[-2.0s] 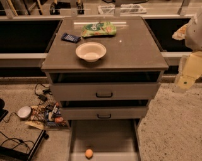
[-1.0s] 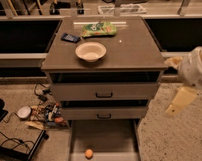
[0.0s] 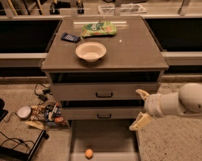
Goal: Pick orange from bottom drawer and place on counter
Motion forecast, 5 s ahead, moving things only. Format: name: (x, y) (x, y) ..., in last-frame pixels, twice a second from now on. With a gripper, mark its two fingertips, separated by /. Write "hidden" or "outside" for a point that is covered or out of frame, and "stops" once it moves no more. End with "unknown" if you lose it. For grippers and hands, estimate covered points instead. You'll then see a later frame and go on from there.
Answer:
robot gripper with yellow fingers: (136, 91)/(130, 129) (134, 94)/(126, 130) (132, 97)/(124, 131) (122, 111)/(115, 146) (113, 123)/(108, 155) (107, 129)/(103, 160) (103, 130)/(99, 160) (97, 133)/(93, 160) (93, 136)/(90, 160) (92, 138)/(89, 160) (90, 141)/(87, 160)

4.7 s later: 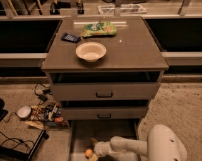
orange: (89, 153) (89, 153) (89, 153) (89, 153) (89, 153) (89, 151) (95, 144) (103, 138) (113, 131) (112, 130) (111, 127)
robot gripper with yellow fingers: (91, 139)/(88, 160) (89, 143)/(87, 159) (87, 147)/(85, 157) (86, 148)/(85, 158) (86, 148)/(85, 158) (86, 146)/(85, 155) (91, 140)/(90, 149) (99, 133)/(98, 142) (110, 126)/(107, 135) (108, 125)/(106, 134) (107, 121)/(105, 130)

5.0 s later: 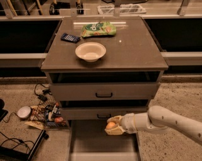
orange: (111, 127) (115, 116) (119, 100) (123, 81) (124, 72) (126, 62) (131, 44) (134, 30) (134, 31) (134, 34) (136, 41)
robot gripper with yellow fingers: (107, 121)/(105, 130) (111, 110)/(108, 119) (115, 93)/(111, 102) (119, 74)/(114, 83) (121, 64)/(115, 73) (122, 54)/(116, 63) (128, 37)/(121, 45) (132, 23)/(125, 31) (132, 24)/(125, 31) (132, 27)/(125, 33) (136, 34)/(128, 40)

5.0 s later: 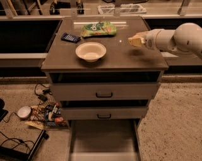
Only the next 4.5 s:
orange: (136, 41) (138, 44) (139, 46) stops
robot gripper with yellow fingers: (136, 34)/(128, 40) (138, 39)/(131, 44) (139, 40)/(131, 45) (139, 41)/(130, 47) (140, 41)/(128, 49) (143, 40)/(125, 51) (146, 38)/(125, 50) (166, 33)/(147, 44) (188, 32)/(175, 43) (201, 31)/(194, 43)

